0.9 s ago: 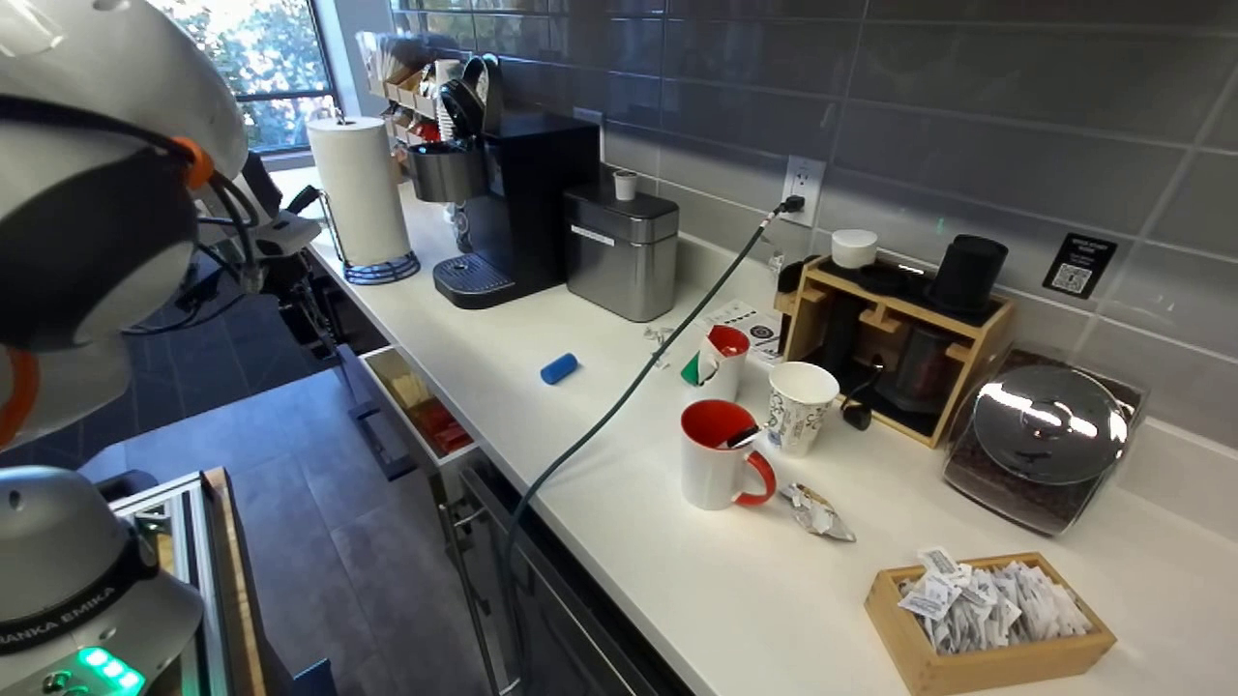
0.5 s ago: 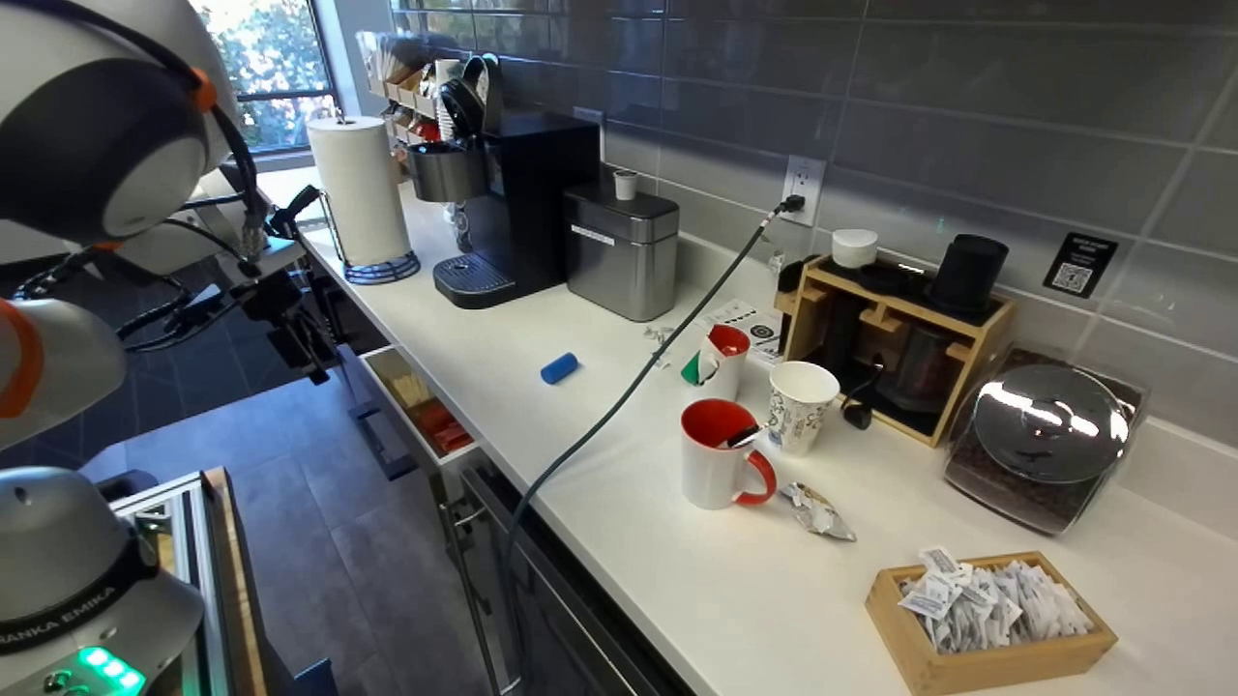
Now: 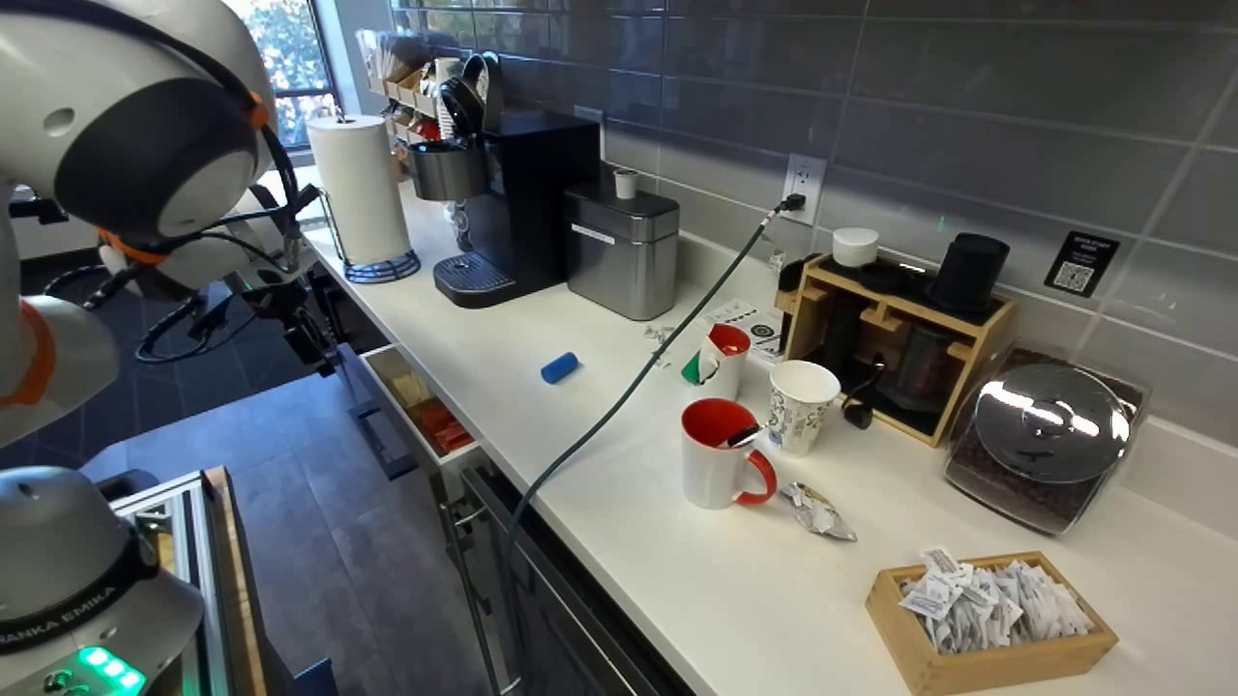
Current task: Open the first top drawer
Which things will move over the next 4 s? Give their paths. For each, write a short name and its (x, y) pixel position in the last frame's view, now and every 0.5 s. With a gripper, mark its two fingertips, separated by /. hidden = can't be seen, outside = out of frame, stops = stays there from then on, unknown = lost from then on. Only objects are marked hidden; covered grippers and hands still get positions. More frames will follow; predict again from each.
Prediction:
white drawer with dark gray front: (453, 416) (453, 416) (453, 416) (451, 416) (431, 426) (411, 436) (379, 450) stops
gripper: (332, 374)/(326, 351) (366, 381)/(352, 362) (381, 392)/(367, 371) (392, 396)/(381, 371) (389, 397)/(374, 378) (346, 429)/(335, 410) (304, 449)/(285, 426) (350, 406)/(334, 377) (383, 372)/(355, 343)

